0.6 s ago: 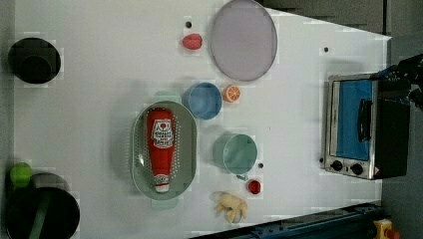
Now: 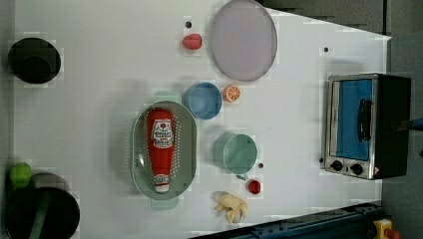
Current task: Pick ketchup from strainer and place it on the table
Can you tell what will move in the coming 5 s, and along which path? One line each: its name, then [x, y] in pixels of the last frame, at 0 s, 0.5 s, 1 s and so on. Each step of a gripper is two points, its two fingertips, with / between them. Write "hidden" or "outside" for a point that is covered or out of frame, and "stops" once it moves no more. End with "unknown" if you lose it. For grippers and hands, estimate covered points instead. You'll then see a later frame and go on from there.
red ketchup bottle: [161, 147] [161, 147] [161, 147] [161, 147] [161, 147] [161, 147] [160, 146] [164, 138] [186, 136] [242, 114] [303, 91]
black robot gripper: [400, 125]/[407, 127] [315, 136]/[322, 138] [236, 147]/[244, 149] [186, 154]/[196, 156] [164, 158]/[177, 159] [151, 160]/[167, 160] [149, 155]/[167, 156] [152, 147]/[169, 148] [172, 145]/[186, 147] [229, 122]/[242, 123] [292, 98]/[305, 97]

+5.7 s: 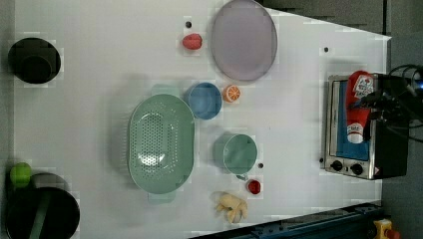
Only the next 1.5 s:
red ketchup bottle: [358, 105] [314, 120] [282, 119] [274, 131]
black robot gripper: [349, 106]/[364, 115] [306, 121]/[319, 128] [280, 121]/[296, 129] [293, 116]/[315, 127]

